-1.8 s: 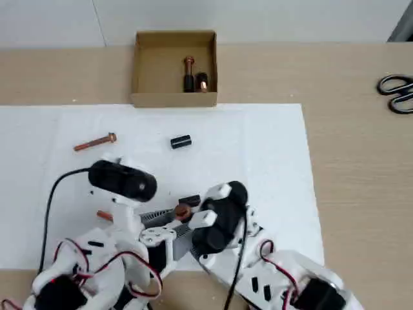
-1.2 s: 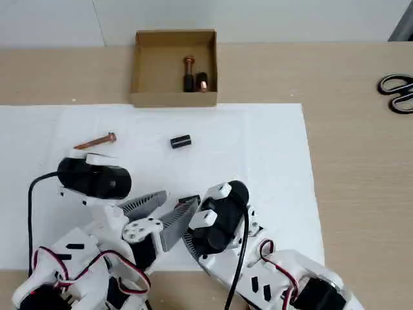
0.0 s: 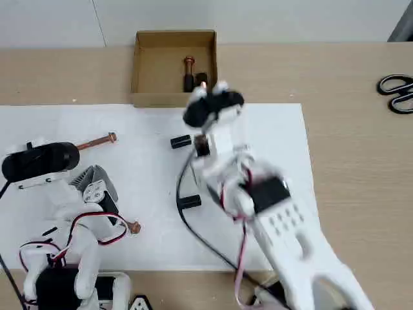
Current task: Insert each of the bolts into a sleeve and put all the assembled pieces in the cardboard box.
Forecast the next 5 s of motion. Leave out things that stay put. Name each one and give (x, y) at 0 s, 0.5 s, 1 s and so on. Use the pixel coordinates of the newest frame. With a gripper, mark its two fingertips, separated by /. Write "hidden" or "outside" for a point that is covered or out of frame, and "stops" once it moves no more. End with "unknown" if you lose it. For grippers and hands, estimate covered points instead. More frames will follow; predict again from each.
copper bolt: (202, 146) (188, 90) (185, 52) (171, 75) (170, 89) (164, 94) stops
black sleeve: (203, 150) hidden (185, 52) (171, 76) hidden (170, 96) stops
left gripper: (92, 167)/(98, 166) (93, 168)/(99, 168) (94, 176)/(100, 175) (94, 175)/(100, 174) (94, 176)/(100, 175) (94, 176)/(100, 175) (92, 177)/(98, 177) (90, 180)/(96, 180) (88, 184)/(94, 183) (86, 187)/(91, 187) (86, 187)/(91, 187)
right gripper: (195, 152)/(210, 147) (182, 96)/(196, 91) (179, 59)/(193, 55) (165, 81)/(179, 75) (166, 93)/(183, 84) (168, 85)/(188, 77) (178, 91)/(198, 82) (181, 110)/(193, 96) (182, 133)/(185, 112) (183, 156)/(177, 128) (179, 158)/(171, 130)

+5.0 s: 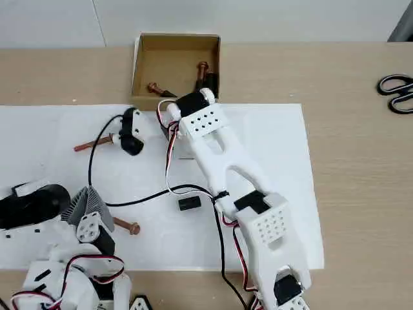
black sleeve: hidden hidden hidden hidden hidden hidden hidden (247, 144) (272, 170) (280, 188) (279, 195)
left gripper: (86, 187)/(91, 187) (86, 187)/(91, 187) (86, 187)/(91, 187) (86, 187)/(91, 187) (86, 187)/(91, 187) (86, 187)/(91, 187) (85, 185)/(90, 184) (79, 165)/(85, 164) (77, 128)/(84, 128) (71, 128)/(77, 130) (70, 141)/(75, 145)
right gripper: (179, 158)/(171, 130) (180, 157)/(172, 131) (182, 160)/(174, 132) (181, 154)/(175, 135) (173, 147)/(169, 134) (170, 138)/(169, 125) (190, 122)/(200, 114) (239, 145)/(253, 140) (265, 171)/(279, 167) (273, 189)/(288, 185) (272, 196)/(286, 192)

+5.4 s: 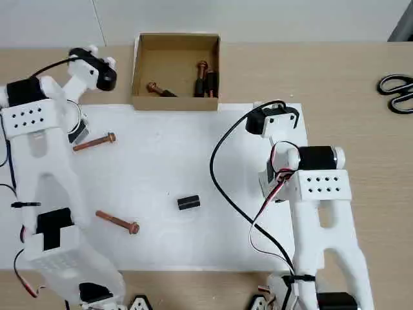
left gripper: (70, 138)/(75, 143) (76, 139)/(81, 147) (85, 135)/(90, 144) (93, 132)/(98, 147) (94, 134)/(101, 152) (98, 134)/(105, 152) (99, 137)/(103, 147) (98, 134)/(102, 142) (98, 131)/(102, 139) (96, 132)/(102, 147) (96, 134)/(102, 152)

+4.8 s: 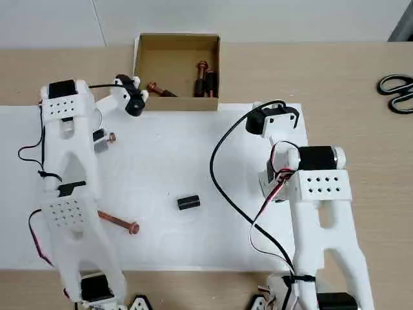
black sleeve: (279, 195) (279, 195) (279, 195) (279, 196) (274, 200) (257, 187) (246, 187) (234, 199) (216, 203) (197, 200) (188, 208)
copper bolt: (96, 142) (96, 142) hidden hidden hidden (106, 115) (114, 124) (121, 137) (133, 151) (150, 165) (163, 175)
left gripper: (96, 133)/(102, 152) (97, 134)/(103, 152) (101, 134)/(106, 146) (106, 130)/(110, 139) (111, 125)/(117, 132) (107, 114)/(117, 117) (107, 115)/(121, 115) (111, 127)/(124, 125) (122, 141)/(134, 137) (138, 156)/(151, 151) (152, 165)/(164, 160)
right gripper: (272, 196)/(286, 192) (272, 196)/(286, 192) (272, 196)/(286, 192) (272, 197)/(286, 193) (267, 201)/(281, 197) (249, 190)/(264, 185) (238, 190)/(253, 184) (226, 202)/(241, 194) (208, 205)/(223, 197) (190, 204)/(205, 196) (179, 212)/(195, 203)

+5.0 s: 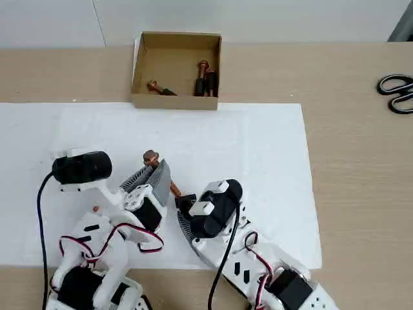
black sleeve: (188, 208) (188, 209) (192, 209) (194, 210) (191, 208) (191, 207) (193, 206) (197, 206) (219, 189) (227, 155) (211, 104)
copper bolt: (163, 175) (172, 180) (177, 188) (186, 197) (188, 202) (189, 203) (191, 203) (195, 203) (218, 186) (226, 151) (210, 101)
left gripper: (152, 165)/(164, 160) (161, 170)/(174, 166) (166, 177)/(179, 175) (177, 188)/(189, 187) (180, 192)/(191, 200) (180, 192)/(192, 207) (170, 183)/(181, 195) (153, 168)/(161, 171) (110, 154)/(117, 154) (89, 158)/(95, 158) (90, 165)/(96, 164)
right gripper: (179, 212)/(195, 203) (180, 212)/(195, 203) (183, 212)/(198, 203) (186, 215)/(200, 205) (184, 213)/(199, 204) (184, 212)/(198, 203) (186, 212)/(200, 202) (189, 210)/(204, 201) (210, 192)/(226, 184) (218, 158)/(234, 152) (203, 108)/(218, 103)

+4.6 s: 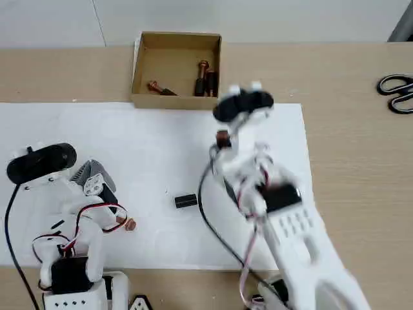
black sleeve: (225, 145) (208, 93) (193, 53) (185, 63) (170, 81) (167, 84) stops
copper bolt: (224, 142) (207, 90) (192, 50) (183, 59) (168, 76) (165, 79) stops
left gripper: (88, 160)/(94, 160) (91, 166)/(96, 165) (92, 171)/(98, 170) (93, 173)/(99, 172) (93, 173)/(99, 172) (93, 173)/(98, 172) (91, 171)/(97, 170) (88, 167)/(94, 167) (88, 167)/(94, 167) (85, 167)/(90, 166) (67, 171)/(74, 170)
right gripper: (216, 149)/(232, 143) (200, 98)/(215, 93) (186, 59)/(201, 54) (180, 67)/(196, 62) (175, 74)/(196, 66) (174, 84)/(195, 76) (175, 101)/(192, 89) (184, 140)/(183, 116) (198, 175)/(185, 144) (195, 191)/(181, 163) (195, 191)/(182, 165)

